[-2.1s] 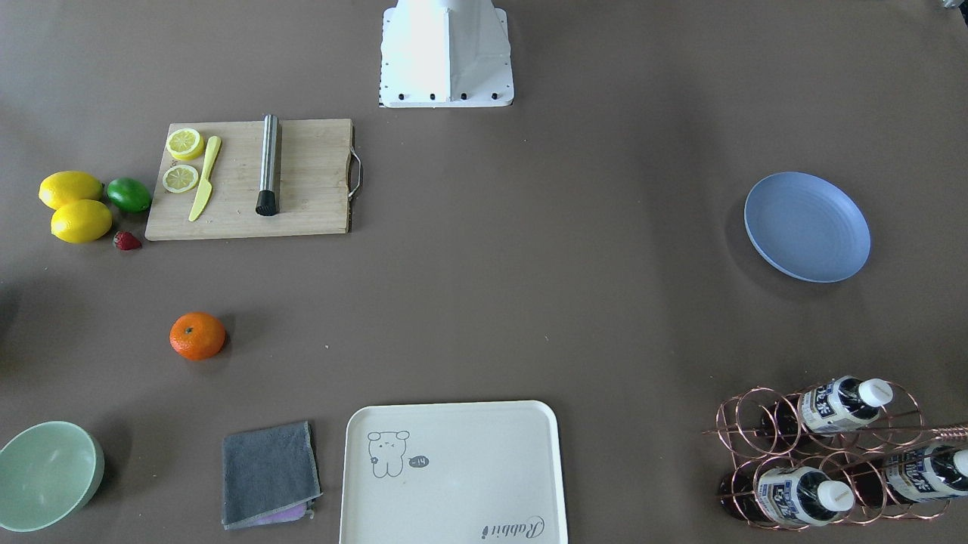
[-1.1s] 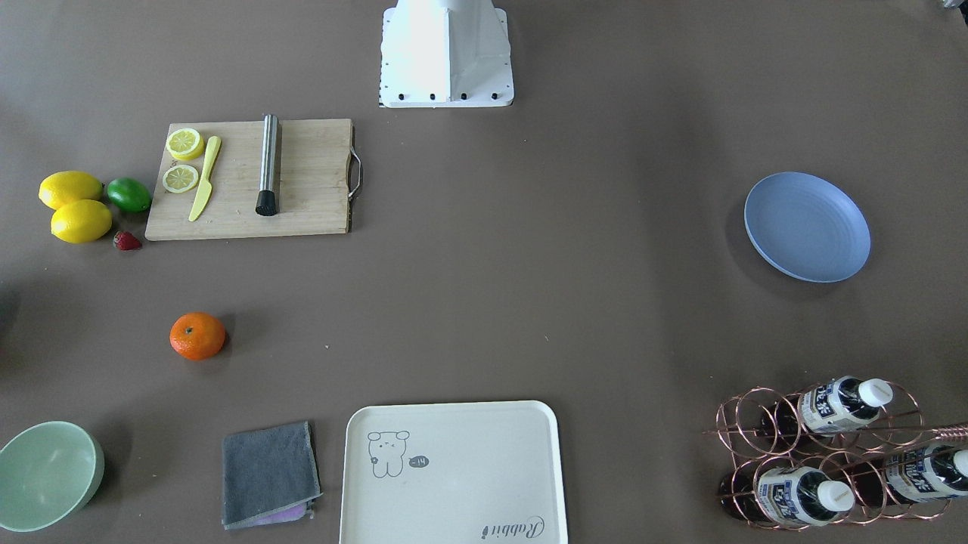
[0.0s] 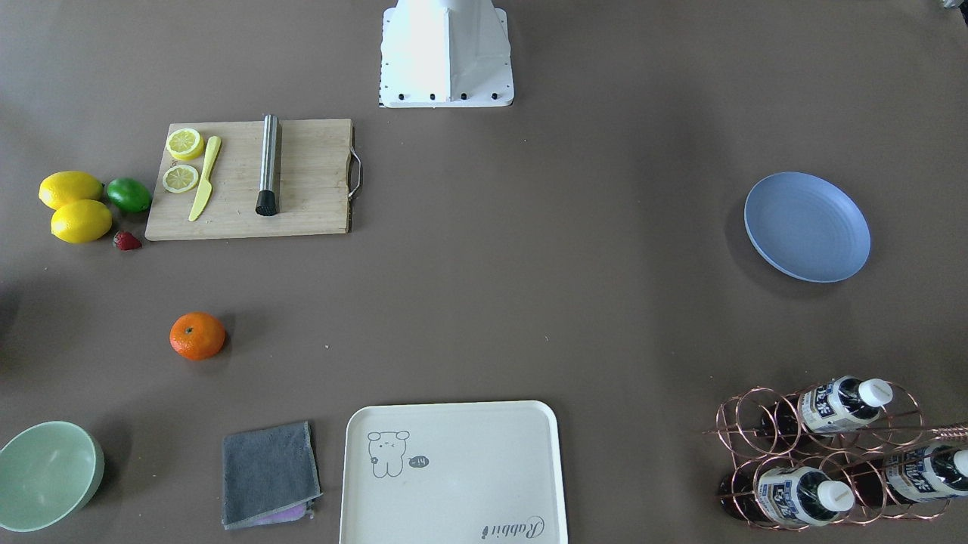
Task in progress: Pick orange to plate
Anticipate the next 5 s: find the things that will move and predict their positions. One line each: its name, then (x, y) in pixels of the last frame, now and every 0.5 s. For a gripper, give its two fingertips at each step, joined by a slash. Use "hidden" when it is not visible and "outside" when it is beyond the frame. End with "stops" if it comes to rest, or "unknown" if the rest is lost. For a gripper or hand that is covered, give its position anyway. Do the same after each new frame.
blue plate: (808, 227) (808, 227) (808, 227) (808, 227) (808, 227) (808, 227) (808, 227) (794, 227) (746, 227) (659, 230) (558, 237)
robot's left gripper: outside outside outside outside (956, 253)/(905, 242) (900, 262)/(855, 250) (879, 251)/(848, 240) (860, 242)/(856, 240) (829, 241)/(827, 241) (692, 239)/(690, 238) (570, 247)/(568, 247)
robot's right gripper: outside outside outside outside (55, 251)/outside (78, 256)/(19, 262) stops

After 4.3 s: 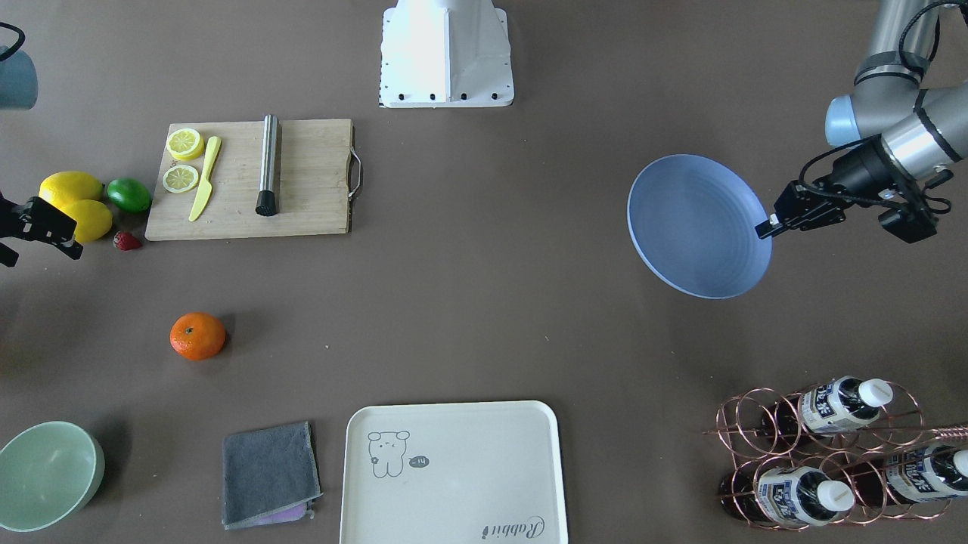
blue plate: (699, 227) (598, 234) (498, 241) (448, 247) stops
robot's left gripper: (758, 236)/(757, 235) (615, 250)/(614, 249) (524, 238)/(523, 238) (514, 244)/(512, 244) (532, 253)/(517, 252) (701, 265)/(653, 256) (942, 254)/(887, 234) outside outside stops
robot's right gripper: (80, 255)/(21, 262) (80, 255)/(21, 262) (80, 257)/(21, 264) (82, 261)/(22, 268) (95, 270)/(33, 278) (121, 288)/(56, 294) (180, 302)/(116, 302) (205, 325)/(145, 327) (219, 327)/(161, 330) (229, 335)/(171, 338) (233, 334)/(177, 337)

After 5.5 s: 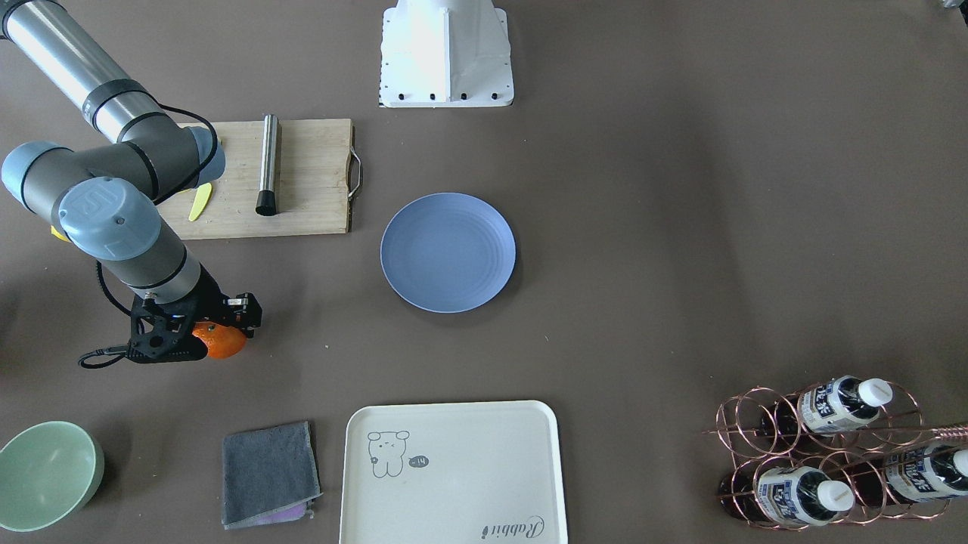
orange: (219, 335) (353, 299) (397, 276) (429, 255) (450, 244) (453, 251) stops
robot's right gripper: (249, 333)/(204, 336) (372, 305)/(329, 301) (458, 254)/(417, 245) (472, 244)/(433, 236) (478, 250)/(432, 241) (439, 277)/(381, 268) (221, 295)/(152, 298) outside outside outside outside

